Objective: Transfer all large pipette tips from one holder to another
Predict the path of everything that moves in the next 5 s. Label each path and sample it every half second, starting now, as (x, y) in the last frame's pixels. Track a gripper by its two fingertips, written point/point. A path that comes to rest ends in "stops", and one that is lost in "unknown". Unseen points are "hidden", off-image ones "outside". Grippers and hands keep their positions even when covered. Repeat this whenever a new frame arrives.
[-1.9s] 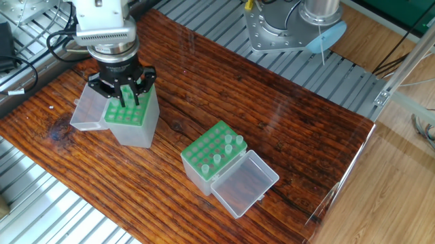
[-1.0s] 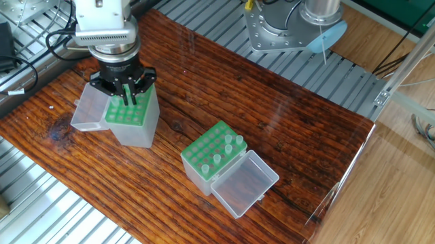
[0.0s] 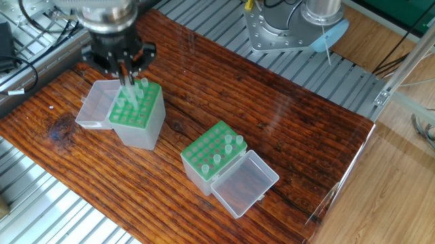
large clear pipette tip: (133, 96) (133, 84) (143, 85) (161, 99) (161, 106) (173, 111) (196, 117) (213, 123) (220, 124) stops
gripper: (130, 81)/(130, 81) (132, 65)/(132, 65) (144, 64)/(143, 64) (168, 81)/(168, 81) (163, 82)/(163, 82) (172, 88)/(171, 88) (202, 95)/(201, 95) (217, 101)/(217, 101) (225, 106)/(224, 106) stops

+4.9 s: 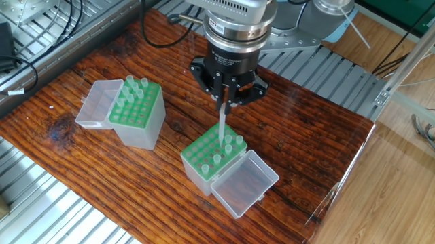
large clear pipette tip: (222, 125) (221, 127) (219, 128) (218, 129) (218, 130) (218, 133) (220, 136) (217, 154) (217, 158) stops
gripper: (227, 106)/(226, 106) (226, 108)/(225, 108) (224, 109)/(223, 109) (224, 109)/(223, 109) (224, 111)/(223, 110) (223, 114)/(221, 113) (230, 119)/(218, 115) (233, 119)/(217, 115) (225, 118)/(211, 114) (178, 117)/(165, 115) (149, 107)/(137, 107)

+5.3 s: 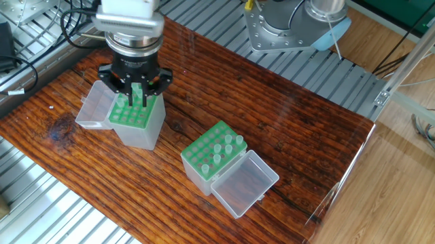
gripper: (146, 102)/(132, 102) (143, 103)/(135, 101) (132, 102)/(114, 96) (127, 106)/(113, 100) (128, 106)/(115, 101) (128, 107)/(117, 102) (128, 107)/(118, 103) (127, 107)/(117, 103) (123, 107)/(119, 105) (121, 105)/(121, 105) (122, 103)/(122, 102)

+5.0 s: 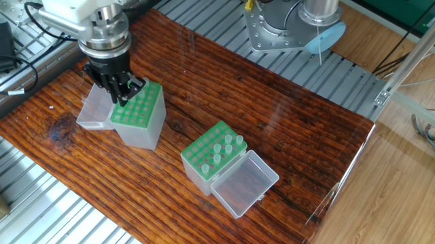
large clear pipette tip: (125, 109) (125, 107) (123, 102) (122, 97) (122, 91) (123, 86) (123, 81) (131, 90) (143, 102) (169, 123) (174, 126)
gripper: (122, 102)/(122, 102) (122, 97)/(122, 97) (120, 91)/(119, 91) (117, 83)/(117, 83) (115, 73)/(115, 73) (116, 67)/(115, 67) (114, 61)/(113, 61) (119, 65)/(119, 65) (143, 81)/(142, 81) (167, 99)/(167, 99) (170, 100)/(170, 100)

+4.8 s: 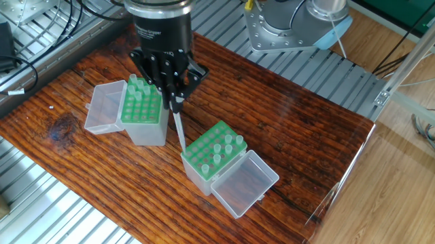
large clear pipette tip: (179, 129) (166, 120) (164, 117) (191, 131) (204, 140) (207, 141) (207, 139) (207, 139) (206, 142) stops
gripper: (176, 104)/(176, 104) (163, 94)/(163, 94) (164, 97)/(164, 97) (193, 115)/(192, 115) (208, 124)/(208, 124) (210, 126)/(210, 126) (211, 124)/(211, 123) (211, 123)/(210, 123) (209, 126)/(209, 126) (207, 127)/(206, 127) (206, 130)/(205, 130)

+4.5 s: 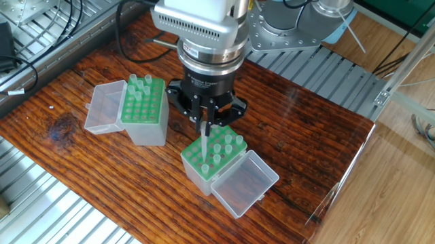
clear tip box with green rack: (227, 169) (227, 169) (226, 170) (226, 172) (230, 179) (233, 186) (236, 191) stops
large clear pipette tip: (217, 158) (217, 158) (218, 157) (219, 159) (224, 167) (230, 175) (234, 182) stops
large clear pipette tip: (204, 142) (205, 145) (205, 147) (207, 151) (212, 165) (217, 178) (221, 189) stops
gripper: (207, 127)/(206, 127) (206, 130)/(205, 130) (208, 133)/(208, 133) (213, 139)/(205, 136) (218, 141)/(203, 137) (219, 133)/(203, 129) (215, 129)/(200, 125) (212, 131)/(198, 128) (212, 131)/(200, 128) (207, 128)/(196, 124) (197, 126)/(186, 122)

